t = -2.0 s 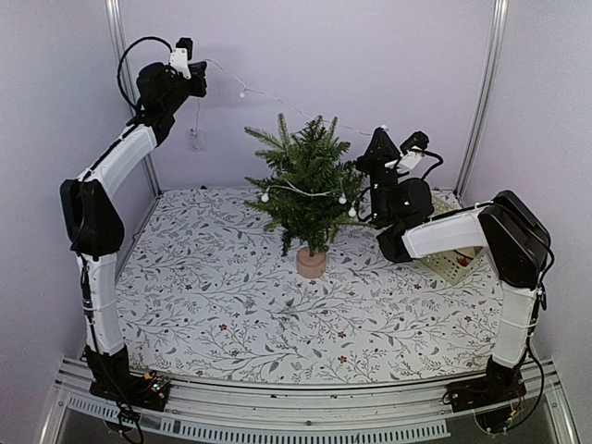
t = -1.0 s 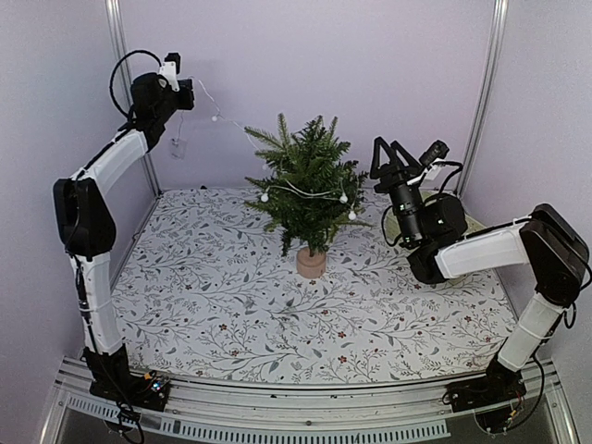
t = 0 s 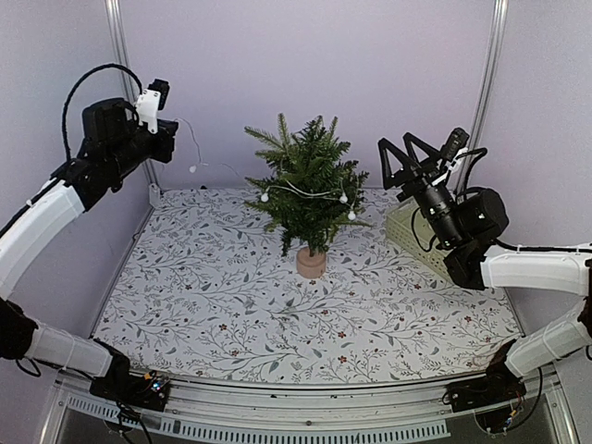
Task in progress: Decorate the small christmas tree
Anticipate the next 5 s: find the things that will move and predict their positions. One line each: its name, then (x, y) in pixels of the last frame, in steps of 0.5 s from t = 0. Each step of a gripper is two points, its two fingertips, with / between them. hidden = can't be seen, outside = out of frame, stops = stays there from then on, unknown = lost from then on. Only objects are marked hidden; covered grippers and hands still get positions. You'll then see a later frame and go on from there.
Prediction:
white ball string lights: (257, 180) (268, 201) (273, 209) (274, 216) (268, 220) (270, 220) (265, 220) (267, 221) (276, 222) (280, 224) (283, 225)
robot's left gripper: (175, 126)/(175, 126) (188, 154)/(188, 154) (211, 207)/(211, 207) (216, 236)/(216, 236) (204, 234)/(204, 234) (210, 257)/(210, 257) (183, 230)/(183, 230) (198, 235)/(198, 235) (235, 242)/(235, 242) (237, 274)/(237, 274) (247, 287)/(247, 287)
robot's right gripper: (382, 142)/(405, 136) (373, 156)/(392, 144) (365, 169)/(379, 155) (361, 178)/(373, 163) (364, 177)/(375, 162) (365, 178)/(376, 164) (367, 177)/(377, 163) (368, 178)/(378, 163) (359, 194)/(365, 180) (355, 201)/(360, 187) (355, 201)/(360, 187)

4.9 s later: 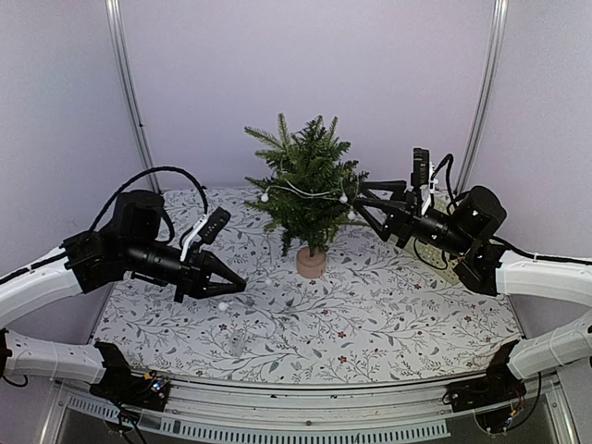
white ball string lights: (281, 226) (292, 220) (299, 218) (304, 218) (308, 219) (309, 219) (311, 220) (336, 221) (358, 213) (366, 201) (366, 194)
robot's left gripper: (244, 287)/(244, 287) (265, 223)/(265, 223) (303, 213)/(303, 213) (308, 210)/(308, 210) (309, 207)/(309, 207) (311, 205)/(311, 205) (311, 203)/(311, 203) (334, 229)/(334, 229) (341, 228)/(343, 243) (321, 204)/(324, 236) (315, 213)/(319, 244)
robot's right gripper: (355, 201)/(360, 187) (354, 206)/(359, 192) (330, 272)/(332, 250) (309, 302)/(314, 280) (294, 302)/(296, 289) (298, 298)/(298, 296) (317, 294)/(317, 294) (393, 231)/(393, 231) (438, 176)/(438, 176) (435, 137)/(435, 137) (437, 111)/(437, 111)

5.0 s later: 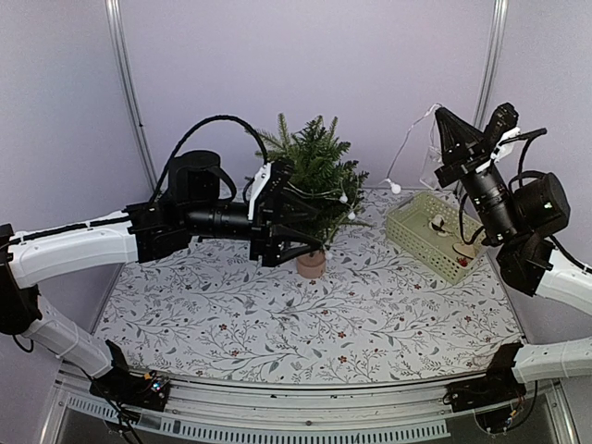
white ball string lights: (366, 194) (361, 192) (344, 191) (338, 192) (333, 192) (334, 190) (332, 189) (327, 193) (324, 197) stops
robot's left gripper: (316, 213)/(319, 244) (315, 213)/(319, 243) (311, 212)/(315, 241) (299, 210)/(304, 239) (294, 210)/(300, 238) (293, 210)/(299, 237) (292, 211)/(298, 237) (290, 210)/(296, 236) (288, 209)/(294, 235) (276, 212)/(282, 237) (273, 213)/(280, 238)
robot's right gripper: (439, 111)/(439, 111) (426, 116)/(426, 116) (395, 107)/(395, 107) (363, 127)/(363, 127) (350, 117)/(350, 117) (355, 116)/(355, 116) (363, 88)/(363, 88) (343, 116)/(343, 116) (328, 144)/(333, 137) (331, 160)/(340, 148) (332, 177)/(343, 161)

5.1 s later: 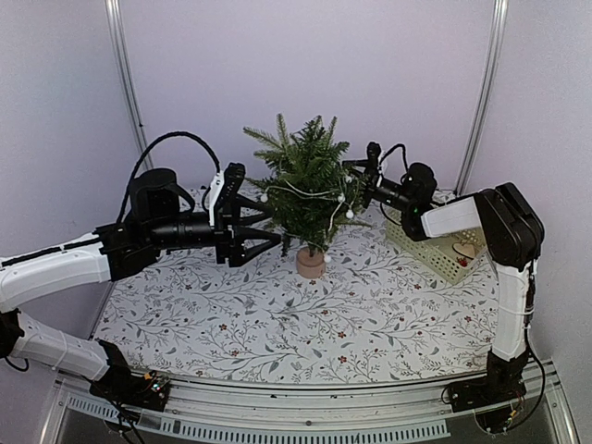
light green plastic basket: (438, 236) (438, 236) (438, 236) (438, 236) (438, 236) (438, 236) (428, 241) (424, 243) stops
white cotton boll ornament: hidden hidden hidden hidden (438, 223) hidden hidden hidden (421, 232) stops
robot's left gripper: (272, 213)/(279, 238) (265, 212)/(274, 236) (249, 206)/(262, 225) stops
robot's right gripper: (333, 180)/(343, 164) (341, 192)/(355, 171) (349, 198)/(364, 176) (362, 209)/(379, 189) (402, 187)/(425, 184) (418, 219)/(434, 222) (393, 229)/(403, 232) (382, 219)/(393, 221) (406, 217)/(417, 216) (411, 219)/(421, 218) (414, 222)/(428, 220)

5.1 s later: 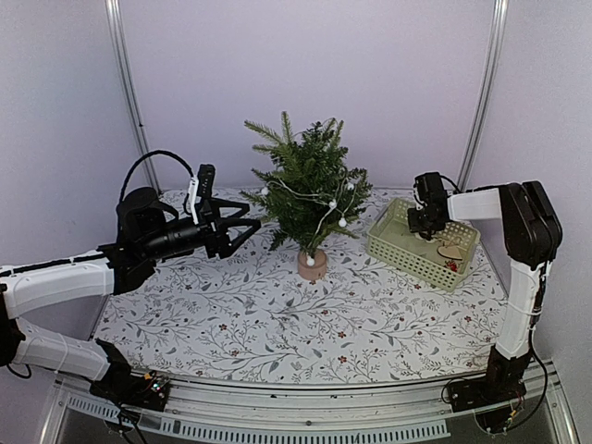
white cotton boll ornament: (423, 233) (424, 233) (423, 233) (423, 225) (405, 175) (372, 176) (353, 183) (333, 192) (317, 214) (315, 223) (314, 220)
robot's left gripper: (248, 207)/(259, 223) (248, 207)/(259, 223) (249, 209)/(260, 224) (246, 205)/(257, 221) (238, 204)/(250, 218) (238, 204)/(249, 217) (238, 202)/(249, 216) (251, 181)/(263, 206) (296, 202)/(307, 229) (304, 222)/(306, 227) (301, 211)/(309, 232)
robot's right gripper: (414, 222)/(428, 220) (419, 222)/(433, 221) (420, 226)/(429, 225) (425, 219)/(426, 219) (415, 147)/(415, 147) (374, 167)/(374, 167) (355, 173)/(355, 173) (336, 177)/(336, 177) (312, 204)/(312, 204) stops

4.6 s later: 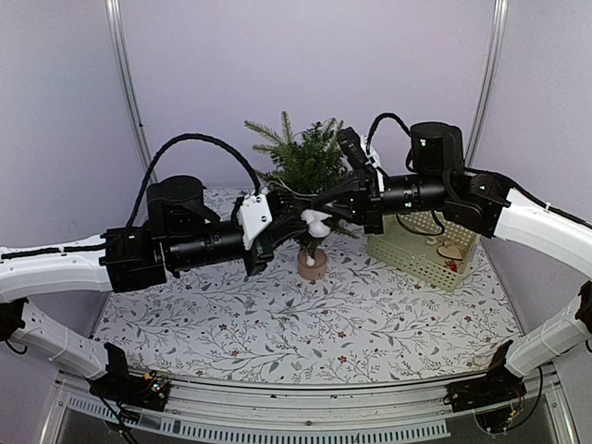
white cotton boll ornament: (315, 223) (313, 219) (311, 216) (309, 214) (293, 206) (268, 195) (277, 198) (285, 196) (286, 204) (290, 198) (287, 202)
robot's left gripper: (305, 225)/(305, 226) (301, 211)/(309, 232) (302, 213)/(307, 225) (308, 221)/(308, 221) (292, 227)/(293, 227) (272, 220)/(272, 220) (273, 212)/(273, 212) (284, 206)/(284, 206) (284, 214)/(284, 214) (287, 207)/(290, 210) (268, 202)/(282, 215)
robot's right gripper: (313, 207)/(313, 206) (311, 203)/(311, 202) (310, 198)/(310, 197) (308, 197)/(308, 197) (305, 205)/(312, 183) (323, 190)/(338, 159) (338, 183)/(354, 155) stops

